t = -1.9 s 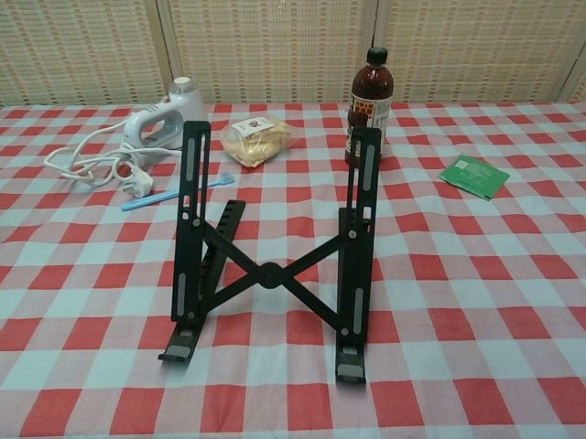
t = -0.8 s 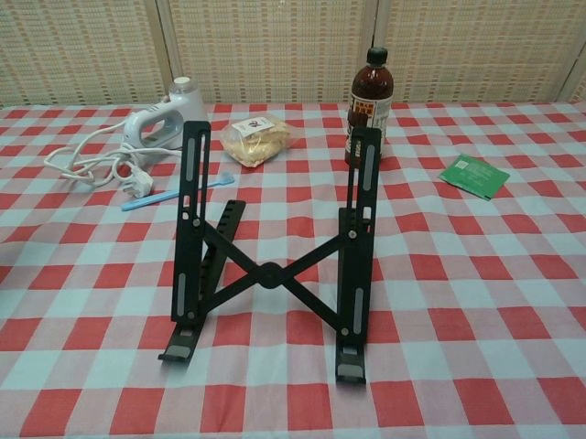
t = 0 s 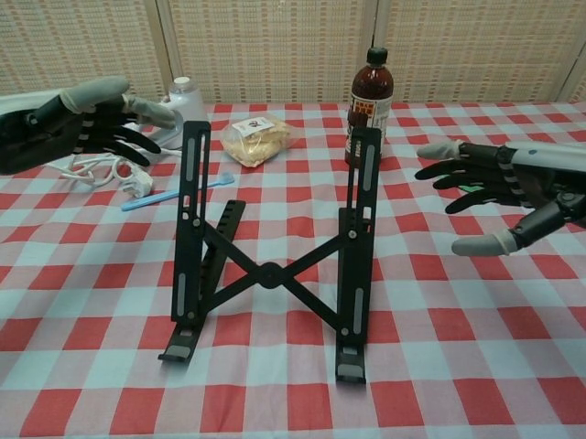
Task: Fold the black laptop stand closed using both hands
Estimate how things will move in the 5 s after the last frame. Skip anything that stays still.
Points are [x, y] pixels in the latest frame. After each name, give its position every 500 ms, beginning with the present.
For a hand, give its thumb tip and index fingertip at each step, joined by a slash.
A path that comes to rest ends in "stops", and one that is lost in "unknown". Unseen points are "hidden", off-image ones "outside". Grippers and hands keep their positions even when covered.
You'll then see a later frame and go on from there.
black folding laptop stand: [273, 256] [273, 256] [249, 254] [233, 257] [224, 263] [221, 269] [220, 270] [218, 272] [217, 273] [215, 274] [213, 278]
left robot hand: [128, 83]/[175, 121] [188, 103]/[225, 145] [165, 93]/[205, 139] [115, 79]/[176, 132] [71, 86]/[157, 147] [51, 102]/[147, 165] [50, 112]/[145, 173] [56, 132]/[147, 175] [68, 193]/[151, 175] [83, 288]/[173, 215] [115, 319]/[191, 236]
right robot hand: [452, 247]/[418, 152] [384, 226]/[364, 144] [318, 225]/[298, 136] [309, 234]/[279, 131] [315, 272]/[274, 147] [314, 316]/[277, 179] [308, 334]/[281, 211] [308, 322]/[283, 230] [316, 310]/[285, 224] [309, 250]/[270, 165] [287, 253]/[244, 158]

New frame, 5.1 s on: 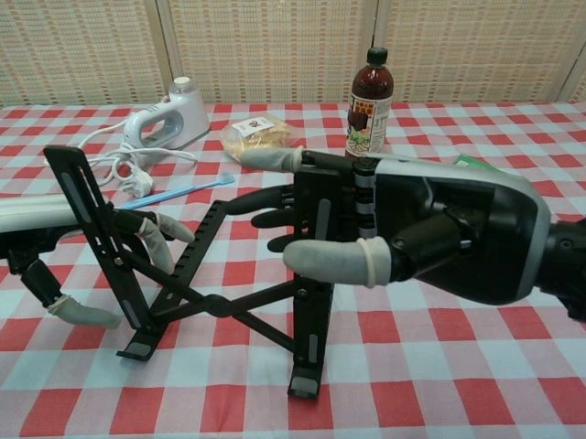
black folding laptop stand: [212, 278] [210, 281] [210, 282] [209, 282] [208, 284] [211, 284] [215, 284] [224, 286] stops
left robot hand: [120, 322]/[193, 239] [121, 315]/[185, 235] [118, 313]/[177, 236] [124, 312]/[180, 241] [126, 310]/[179, 247] [127, 308]/[177, 253] [125, 309]/[177, 258] [127, 309]/[179, 260] [128, 306]/[179, 258] stops
right robot hand: [284, 255]/[240, 158] [284, 270]/[236, 167] [287, 272]/[238, 168] [291, 272]/[242, 169] [292, 272]/[244, 170] [298, 276]/[251, 173] [320, 300]/[267, 187] [385, 349]/[351, 257] [365, 330]/[357, 292] [336, 334]/[346, 301] [341, 336]/[353, 313]

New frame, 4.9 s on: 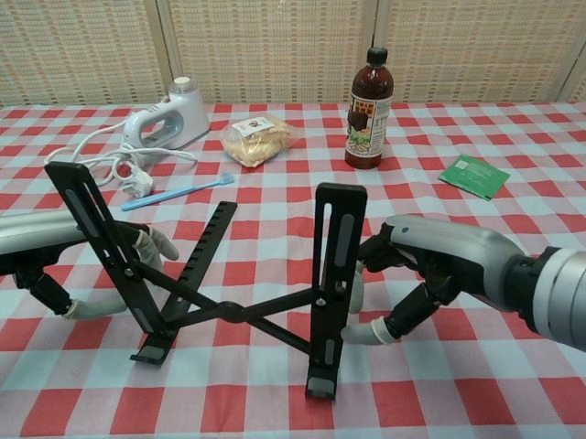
black folding laptop stand: [224, 286] [224, 287] [225, 286] [226, 284] [225, 287] [223, 283] [226, 286] [249, 265] [254, 292] stops
left robot hand: [129, 304]/[178, 257] [130, 306]/[180, 260] [132, 307]/[181, 261] [133, 307]/[180, 262] [134, 307]/[181, 262] [133, 308]/[182, 262] [115, 307]/[178, 227] [76, 269]/[137, 191] [73, 226]/[132, 155] [136, 236]/[201, 170] [168, 245]/[234, 187]
right robot hand: [342, 335]/[353, 312] [339, 339]/[353, 318] [336, 338]/[351, 316] [329, 337]/[342, 309] [321, 341]/[334, 306] [316, 331]/[330, 294] [312, 330]/[292, 216] [338, 247]/[337, 139] [396, 177]/[385, 59] [382, 264]/[300, 135] [357, 294]/[269, 187]

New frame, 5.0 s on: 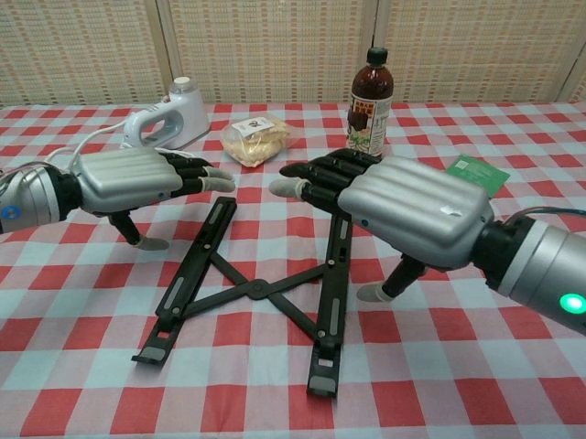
left robot hand: [168, 245]/[234, 187] [180, 253]/[241, 193] [184, 257]/[244, 196] [185, 262]/[245, 201] [186, 268]/[250, 204] [197, 269]/[259, 201] [199, 263]/[256, 191] [150, 223]/[200, 153] [121, 216]/[168, 143] [109, 214]/[154, 140] [106, 216]/[150, 142]
right robot hand: [357, 294]/[269, 187] [363, 303]/[277, 207] [356, 308]/[274, 216] [347, 302]/[266, 211] [339, 294]/[258, 201] [320, 284]/[243, 189] [304, 280]/[229, 186] [321, 299]/[206, 226] [310, 320]/[184, 284] [314, 327]/[188, 304] [305, 326]/[201, 311]

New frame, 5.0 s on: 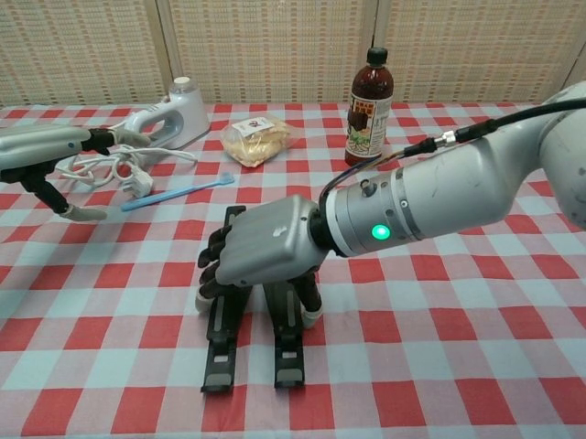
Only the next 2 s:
left robot hand: [106, 216]/[150, 142] [112, 218]/[156, 142] [95, 208]/[134, 130] [0, 178]/[27, 101] outside
right robot hand: [305, 326]/[201, 311] [293, 316]/[231, 309] [331, 273]/[213, 209] [492, 185]/[416, 76] outside

